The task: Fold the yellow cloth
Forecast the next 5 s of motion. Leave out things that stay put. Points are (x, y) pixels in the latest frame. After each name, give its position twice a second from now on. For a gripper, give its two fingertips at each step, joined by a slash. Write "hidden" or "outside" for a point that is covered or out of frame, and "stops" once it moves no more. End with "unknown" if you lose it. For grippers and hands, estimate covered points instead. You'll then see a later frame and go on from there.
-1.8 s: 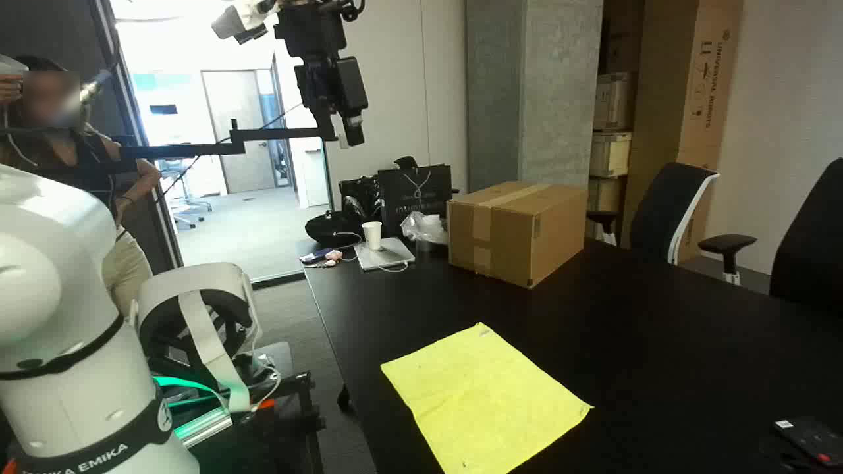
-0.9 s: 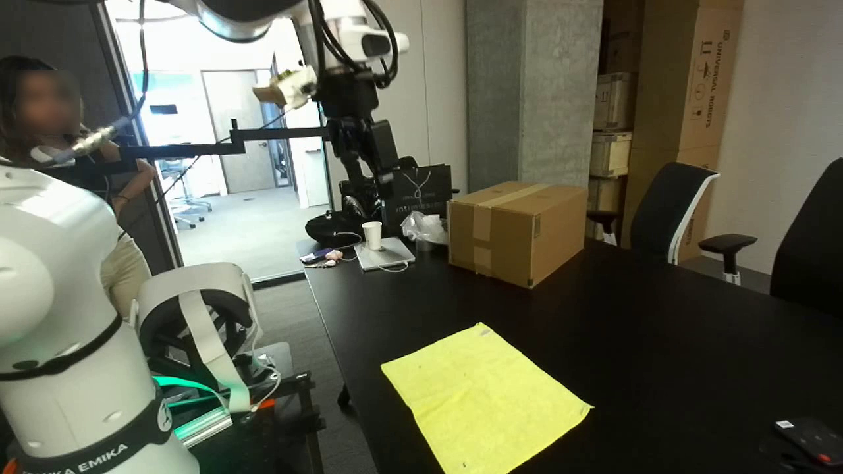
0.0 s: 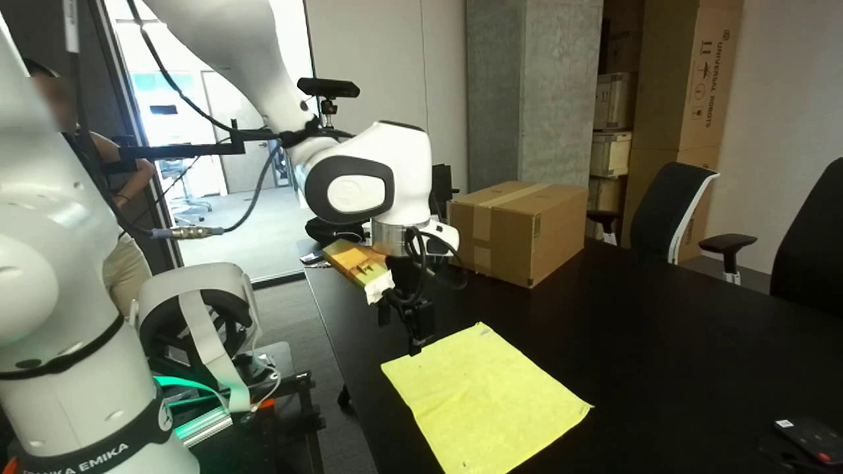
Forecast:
gripper: (415, 351)/(386, 326) (437, 392)/(408, 364) (457, 428)/(428, 395) (467, 466)/(437, 427) outside/(439, 440) outside/(447, 445) (471, 461)/(461, 448) (457, 448)/(455, 447) (437, 461)/(436, 459) (465, 426)/(463, 424) (529, 391)/(528, 390)

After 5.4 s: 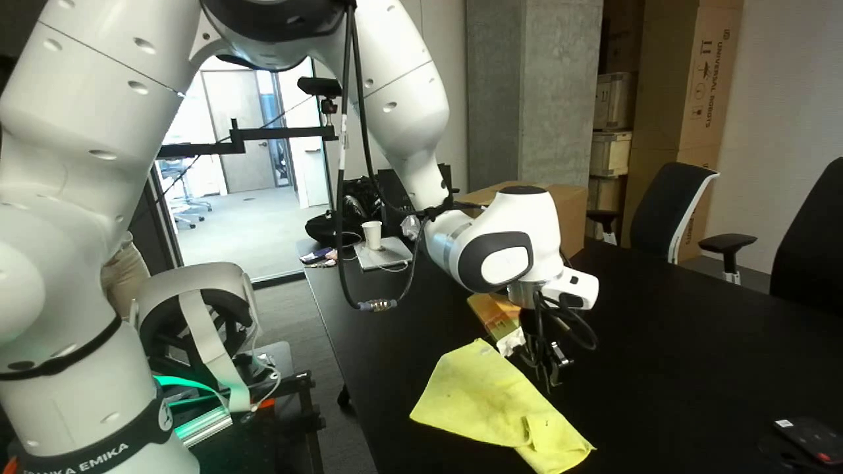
gripper: (555, 393)/(545, 381) (533, 392)/(511, 365) (467, 374)/(444, 350) (438, 384)/(414, 362) (434, 418)/(412, 392) (437, 413)/(415, 388) (443, 425)/(420, 397) (440, 419)/(424, 400) (436, 408)/(434, 405) (433, 410)/(431, 409) (452, 372)/(450, 372)

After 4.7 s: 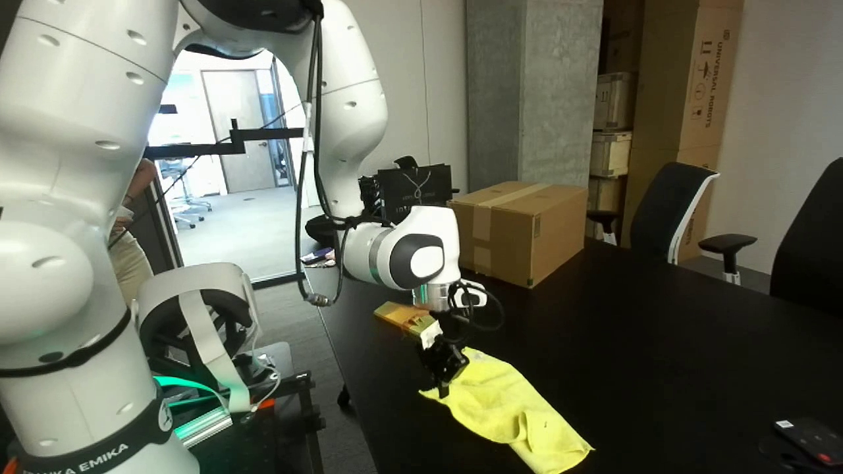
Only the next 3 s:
gripper: (443, 396)/(441, 395) (457, 356)/(455, 355) (478, 333)/(476, 333) (500, 332)/(495, 332) (514, 314)/(495, 315) (521, 312)/(492, 309) (483, 285)/(455, 274)

